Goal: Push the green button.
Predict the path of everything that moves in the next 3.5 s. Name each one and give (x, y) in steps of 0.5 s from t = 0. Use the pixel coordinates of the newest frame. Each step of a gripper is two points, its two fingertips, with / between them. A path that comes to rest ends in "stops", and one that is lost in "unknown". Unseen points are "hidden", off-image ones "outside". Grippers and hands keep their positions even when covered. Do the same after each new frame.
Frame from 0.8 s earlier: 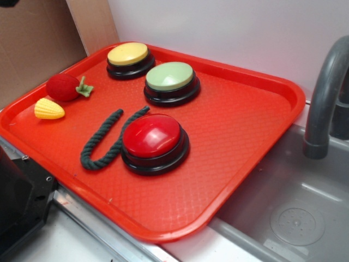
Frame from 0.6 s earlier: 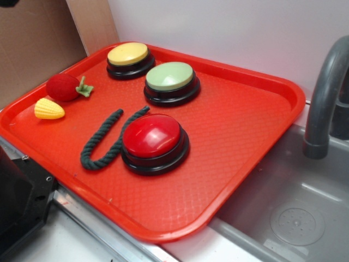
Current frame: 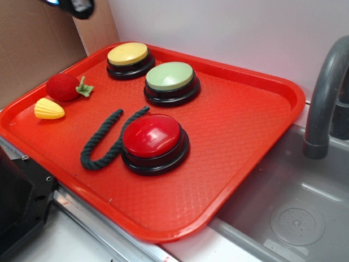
robot's right gripper: (63, 9)/(88, 17) (135, 45)/(159, 53) (144, 55)/(169, 66) (148, 65)/(172, 76) (147, 71)/(170, 84) (140, 61)/(161, 74) (137, 54)/(159, 68) (131, 47)/(153, 60)

